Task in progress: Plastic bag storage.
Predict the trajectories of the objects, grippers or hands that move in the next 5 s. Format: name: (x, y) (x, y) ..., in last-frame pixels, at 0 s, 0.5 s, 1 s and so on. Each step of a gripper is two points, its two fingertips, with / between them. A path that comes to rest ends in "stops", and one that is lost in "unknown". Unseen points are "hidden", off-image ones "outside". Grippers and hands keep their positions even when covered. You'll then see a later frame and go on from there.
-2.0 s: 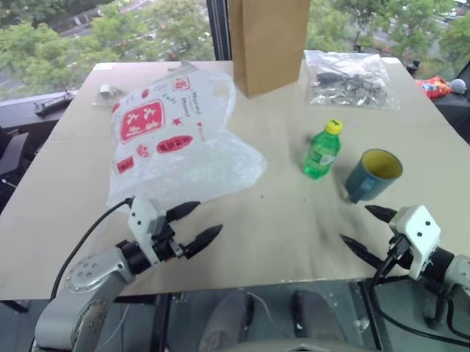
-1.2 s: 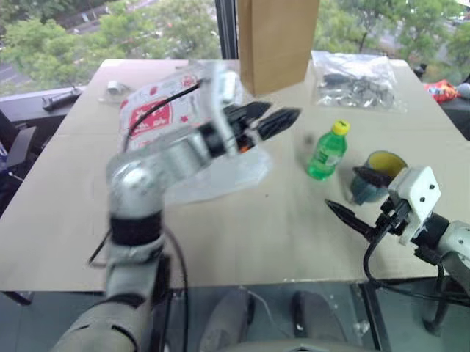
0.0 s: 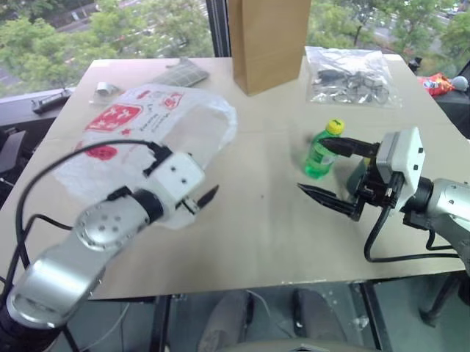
white plastic bag with red print: (147, 148) (148, 150) (146, 150) (139, 144) (136, 140) (143, 142) (172, 143) (191, 146) (193, 152) (204, 155) (219, 172)
green bottle with yellow cap: (323, 150) (323, 150) (322, 150) (322, 150) (322, 150) (316, 146) (236, 125) (207, 148) (204, 146) (214, 146) (222, 135)
teal mug with yellow inside: (373, 174) (373, 174) (373, 174) (373, 174) (372, 174) (371, 173) (364, 170) (357, 167) (358, 168) (363, 169) (366, 170)
left gripper: (190, 154)/(219, 185) (181, 154)/(205, 179) (163, 154)/(182, 171) (151, 130)/(159, 136) (152, 106)/(159, 108) (164, 100)/(170, 102) (194, 89)/(198, 92) (228, 107)/(231, 110) (227, 124)/(230, 127) (231, 119)/(234, 121) (247, 126)/(250, 129)
right gripper: (318, 141)/(297, 184) (312, 143)/(292, 186) (309, 142)/(290, 186) (314, 142)/(292, 182) (332, 129)/(308, 143) (323, 123)/(310, 126) (253, 95)/(242, 95) (231, 126)/(221, 127) (224, 126)/(222, 138) (268, 125)/(269, 155) (304, 138)/(275, 160)

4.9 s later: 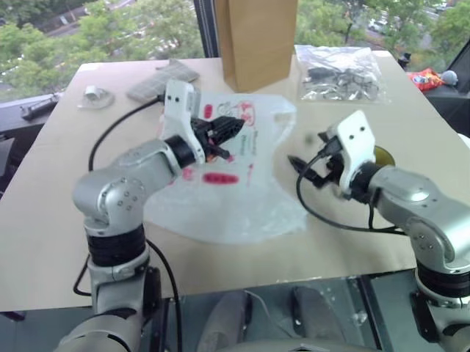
white plastic bag with red print: (220, 172) (217, 170) (216, 170) (216, 170) (217, 170) (218, 169) (216, 169) (213, 164) (216, 159) (219, 157) (218, 154)
green bottle with yellow cap: (222, 135) (219, 133) (218, 133) (218, 133) (218, 133) (222, 131) (225, 130) (227, 129) (226, 127) (229, 124) (232, 124)
left gripper: (242, 119)/(245, 122) (262, 147)/(264, 150) (253, 139)/(255, 142) (244, 131)/(246, 134) (258, 143)/(261, 147) (273, 160)/(276, 164) (241, 161)/(246, 167) (227, 157)/(232, 167) (240, 167)/(245, 187) (253, 183)/(256, 210) (264, 194)/(269, 207)
right gripper: (318, 134)/(287, 155) (266, 150)/(243, 174) (276, 151)/(254, 173) (287, 151)/(265, 172) (240, 168)/(221, 188) (284, 175)/(266, 205) (258, 184)/(244, 216) (245, 178)/(231, 211) (283, 167)/(264, 201) (317, 172)/(295, 206) (337, 179)/(311, 210)

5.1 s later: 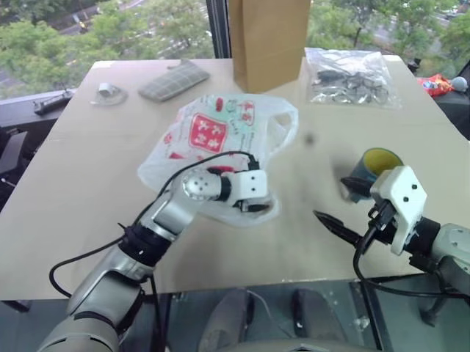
white plastic bag with red print: (218, 154) (221, 145) (222, 143) (222, 144) (217, 144) (215, 143) (191, 145) (187, 148) (180, 143) (183, 144) (221, 111)
green bottle with yellow cap: (233, 124) (232, 125) (233, 124) (232, 124) (228, 125) (227, 125) (220, 123) (218, 122) (217, 125) (219, 126) (244, 117)
teal mug with yellow inside: (374, 174) (373, 174) (373, 171) (373, 169) (344, 154) (245, 137) (191, 145) (187, 147) (181, 150) (181, 150) (214, 128)
left gripper: (266, 195)/(270, 207) (241, 139)/(242, 152) (219, 119)/(220, 133) (214, 119)/(215, 134) (213, 120)/(213, 135) (203, 111)/(202, 130) (214, 125)/(207, 147) (217, 141)/(221, 156) (194, 110)/(198, 127) (189, 112)/(194, 131) outside
right gripper: (340, 180)/(313, 210) (373, 201)/(340, 213) (368, 186)/(344, 190) (366, 183)/(355, 185) (348, 175)/(342, 178) (258, 155)/(253, 158) (217, 153)/(212, 158) (216, 140)/(211, 151) (282, 123)/(256, 137) (268, 122)/(256, 129) outside

